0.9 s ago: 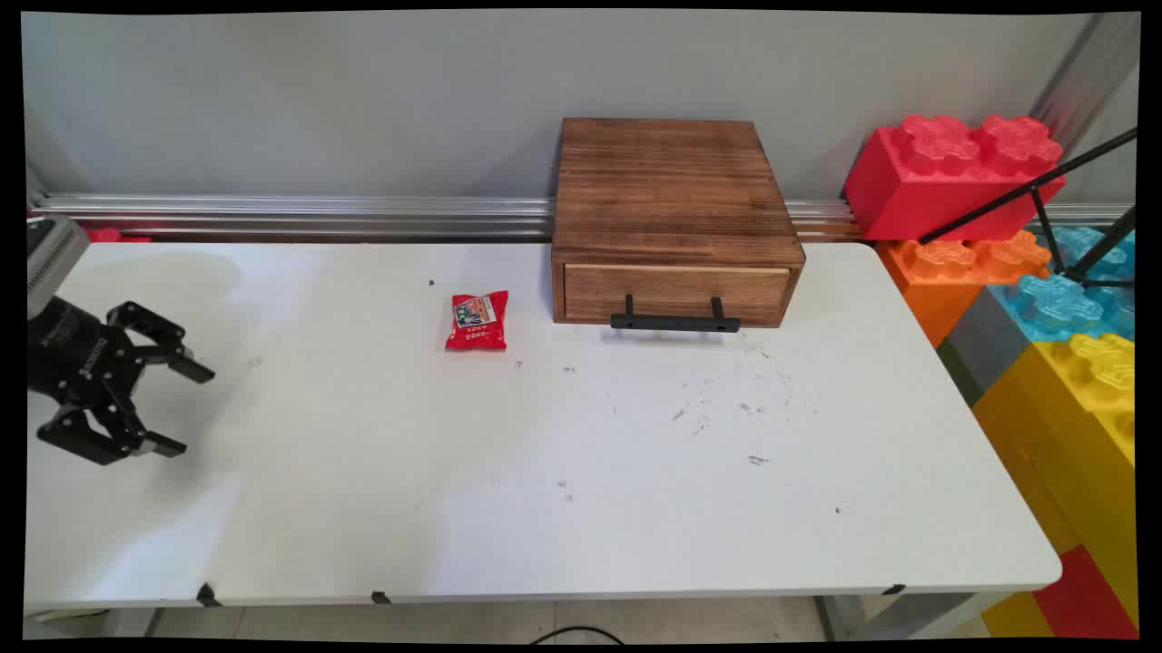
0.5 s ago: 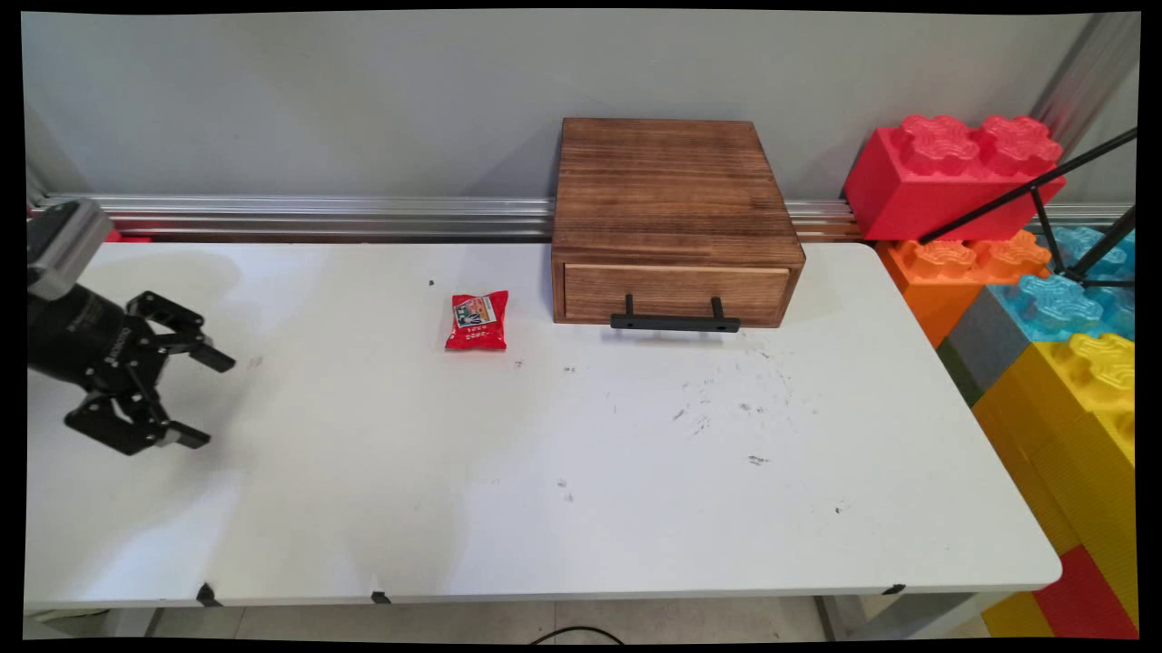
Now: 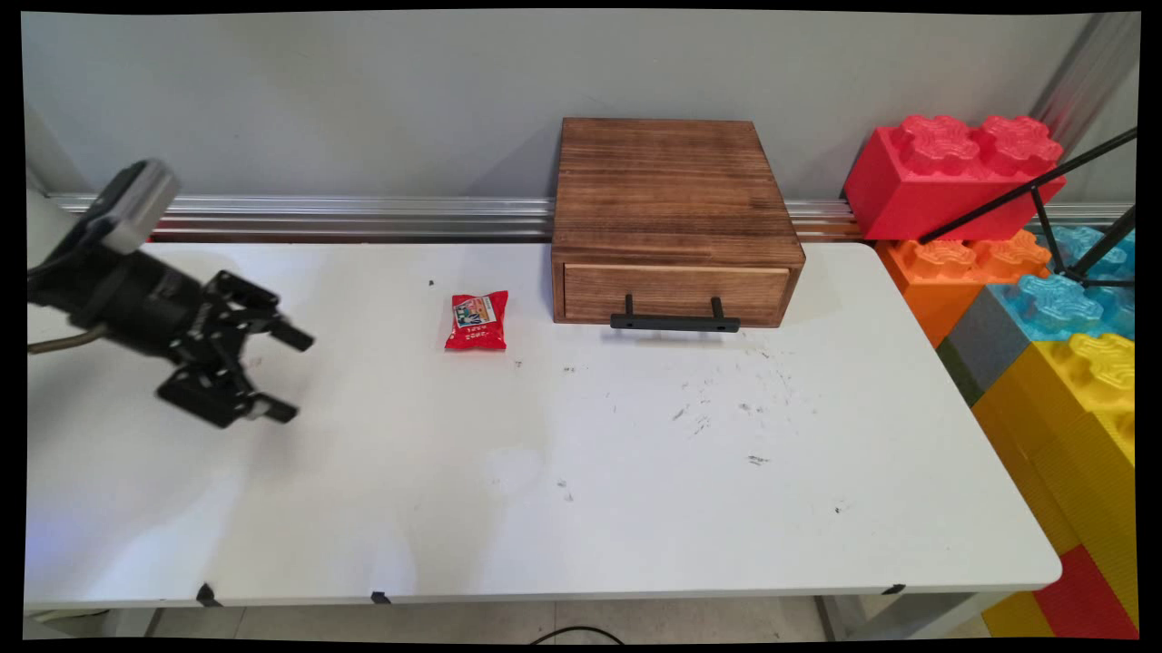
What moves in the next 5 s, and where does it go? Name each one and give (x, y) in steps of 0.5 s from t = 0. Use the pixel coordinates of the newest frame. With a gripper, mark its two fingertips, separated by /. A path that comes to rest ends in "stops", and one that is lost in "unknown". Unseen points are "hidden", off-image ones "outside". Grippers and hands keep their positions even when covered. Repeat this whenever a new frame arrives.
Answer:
black two-finger gripper: (310, 345)/(294, 415) (402, 306)/(398, 375) (507, 272)/(516, 334) (573, 255)/(587, 313) (616, 250)/(632, 307) (639, 254)/(654, 310) (657, 263)/(663, 320) (668, 277)/(675, 334) (673, 289)/(679, 344) (674, 300)/(679, 355) (675, 305)/(680, 360)

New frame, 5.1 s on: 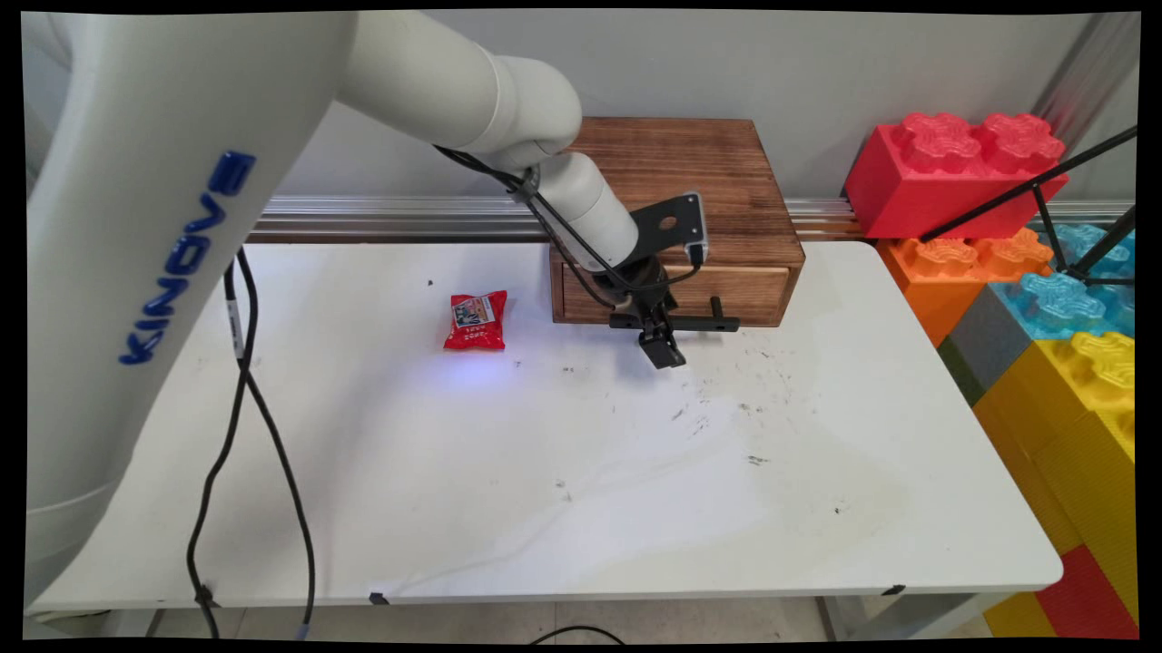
wooden drawer with black handle: (674, 294) (674, 294) (674, 295) (676, 299) (678, 307) (680, 316) (682, 325) (683, 331) (684, 338) (687, 346) (689, 354)
black two-finger gripper: (675, 307)/(681, 361) (675, 311)/(681, 366) (676, 318)/(683, 373) (677, 327)/(685, 384) (677, 343)/(686, 401) (678, 361)/(688, 424) (680, 378)/(692, 444) (682, 393)/(695, 461) (684, 408)/(699, 478) (685, 423)/(702, 497) (687, 441)/(705, 519)

